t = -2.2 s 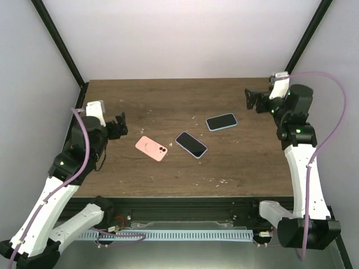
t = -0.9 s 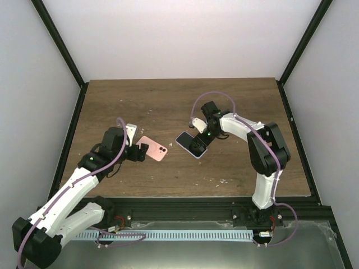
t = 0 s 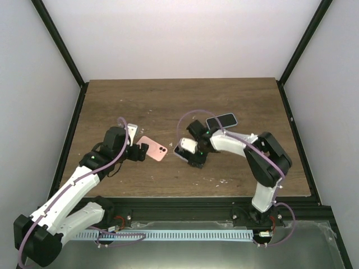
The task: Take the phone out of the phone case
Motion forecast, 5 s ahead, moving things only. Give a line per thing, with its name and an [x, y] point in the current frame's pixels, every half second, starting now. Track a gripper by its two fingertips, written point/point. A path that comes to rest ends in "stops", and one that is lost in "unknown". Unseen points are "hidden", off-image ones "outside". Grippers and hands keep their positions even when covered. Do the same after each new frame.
lavender phone case: [190, 155] [194, 155] [194, 155] [194, 155] [194, 155] [194, 155] [194, 155] [194, 155] [191, 143] [186, 127] [185, 125]
teal phone with black screen: [190, 155] [194, 155] [194, 155] [194, 155] [194, 155] [194, 155] [194, 155] [194, 155] [191, 143] [186, 127] [185, 125]
robot's left gripper: [130, 141]/[148, 146] [141, 145]/[158, 149] [183, 140]/[199, 151] [194, 139]/[207, 152] [192, 142]/[204, 156] [194, 144]/[204, 158] [195, 145]/[203, 157] [194, 145]/[203, 156] [188, 139]/[200, 147] [176, 119]/[192, 117] [173, 119]/[188, 114]
robot's right gripper: [192, 166]/[197, 150] [207, 158]/[213, 140] [219, 127]/[236, 114] [223, 130]/[239, 122] [222, 130]/[239, 122] [223, 130]/[239, 122] [223, 129]/[239, 122] [223, 129]/[239, 122] [223, 130]/[239, 122] [214, 132]/[222, 125] [193, 139]/[199, 133]

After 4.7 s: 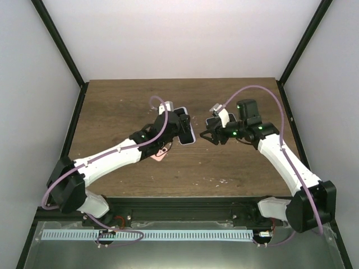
lavender phone case: [185, 126] [185, 124] [185, 121] [185, 121] [183, 127] [181, 133] [181, 135] [182, 134] [182, 135] [183, 141] [183, 140]
teal phone with black screen: [185, 126] [185, 124] [185, 121] [185, 121] [183, 127] [181, 133] [181, 135] [182, 134] [182, 135] [183, 141] [183, 140]
robot's left gripper: [174, 121]/[189, 116] [175, 119]/[189, 114] [175, 118]/[189, 113] [157, 102]/[174, 99] [169, 122]/[176, 130] [177, 125]/[178, 131] [179, 127]/[179, 130] [179, 127]/[179, 128] [182, 129]/[182, 130] stops
robot's right gripper: [201, 135]/[207, 128] [192, 138]/[197, 133] [194, 134]/[195, 133] [196, 131]/[197, 130] [195, 140]/[195, 138] [194, 145]/[194, 143] [194, 146]/[194, 144] [195, 147]/[194, 144] [199, 156]/[197, 148] [199, 161]/[197, 148] [194, 166]/[191, 155]

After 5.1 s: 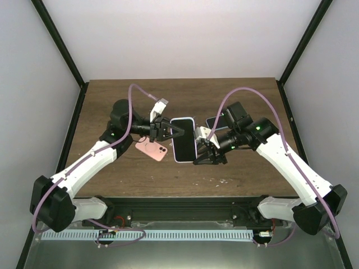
lavender phone case: [183, 140] [184, 140] [185, 141] [185, 139] [185, 135] [184, 130] [184, 127] [184, 126] [184, 124] [187, 131] [195, 136]
teal phone with black screen: [183, 140] [184, 140] [185, 141] [185, 139] [185, 135] [184, 130] [184, 127] [184, 126] [184, 124] [187, 131] [194, 136]
robot's left gripper: [184, 130]/[183, 131] [185, 131]/[185, 132] [186, 132]/[186, 132] [186, 130]/[186, 130] [186, 127]/[186, 127] [186, 121]/[186, 121] [184, 118]/[184, 119] [184, 118]/[184, 118] [186, 117]/[186, 118] [186, 121]/[188, 122] [175, 133]/[185, 138]
robot's right gripper: [194, 163]/[192, 155] [194, 163]/[193, 158] [195, 164]/[193, 158] [194, 162]/[192, 155] [193, 157]/[192, 151] [192, 148]/[192, 142] [190, 143]/[190, 137] [188, 138]/[189, 130] [188, 133]/[187, 129] [191, 140]/[191, 139] [197, 144]/[198, 144]

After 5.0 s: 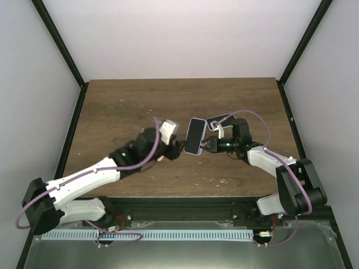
lavender phone case: [196, 137] [195, 140] [197, 149] [197, 154] [197, 155] [197, 153] [199, 153] [202, 150] [209, 135] [224, 118] [248, 117]
teal phone with black screen: [195, 136] [194, 139] [196, 149] [195, 154] [196, 155] [196, 153] [197, 153] [199, 152] [197, 150] [192, 148] [191, 150]
robot's left gripper: [176, 136]/[186, 141] [183, 155]/[191, 164] [189, 159]/[195, 167] [197, 160]/[202, 167] [196, 161]/[201, 168] [197, 161]/[198, 163] [198, 161]/[199, 162] [198, 160]/[199, 161] [194, 159]/[195, 159] [185, 156]/[186, 157] [184, 159]/[185, 159]
robot's right gripper: [198, 144]/[198, 144] [197, 145]/[197, 145] [199, 157]/[199, 157] [199, 162]/[199, 163] [199, 164]/[200, 164] [198, 161]/[199, 161] [200, 160]/[201, 160] [201, 158]/[202, 158] [206, 151]/[207, 151] [235, 124]/[236, 124] [253, 123]/[254, 123]

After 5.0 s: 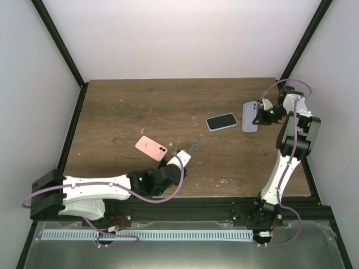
lavender phone case: [250, 117] [230, 125] [228, 131] [240, 133] [245, 134] stops
teal phone with black screen: [191, 150] [192, 152] [198, 154] [211, 148] [219, 139] [215, 135] stops
phone in light blue case: [222, 122] [206, 122] [190, 122] stops
robot's left gripper: [184, 159]/[185, 159] [185, 162]/[186, 162] [187, 163]/[188, 164] [214, 153]/[215, 154] [220, 141]/[221, 142] [215, 140]/[216, 143] [214, 140]/[219, 149] [198, 140]/[211, 151] [160, 164]/[175, 171] [154, 167]/[170, 172] [159, 167]/[175, 172]
robot's right gripper: [253, 123]/[254, 123] [235, 132]/[235, 133] [224, 139]/[224, 139] [249, 139]/[251, 142] [255, 142]/[261, 145] [252, 136]/[258, 137] [252, 135]/[257, 137] [242, 129]/[250, 128] [201, 121]/[215, 112] [190, 130]/[204, 121] [182, 128]/[195, 121]

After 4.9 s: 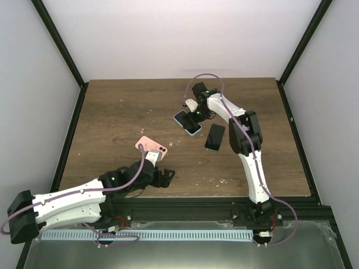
phone in light blue case: [187, 122] [187, 122] [187, 123] [190, 136] [191, 151] [188, 150] [188, 149] [188, 146] [187, 140] [186, 149] [186, 156]
robot's left gripper: [158, 168]/[175, 173] [158, 168]/[174, 172] [157, 169]/[172, 172] [152, 162]/[167, 162] [166, 152]/[176, 150] [176, 151]/[184, 148] [179, 149]/[183, 147] [184, 145]/[185, 144] [179, 140]/[181, 140] [177, 157]/[177, 158] [179, 155]/[180, 156]
robot's right gripper: [184, 129]/[197, 121] [182, 130]/[195, 121] [183, 132]/[194, 123] [186, 143]/[196, 135] [188, 160]/[197, 152] [184, 157]/[193, 149] [184, 156]/[193, 148] [185, 154]/[194, 146] [192, 138]/[201, 124] [199, 151]/[201, 139] [197, 167]/[195, 160]

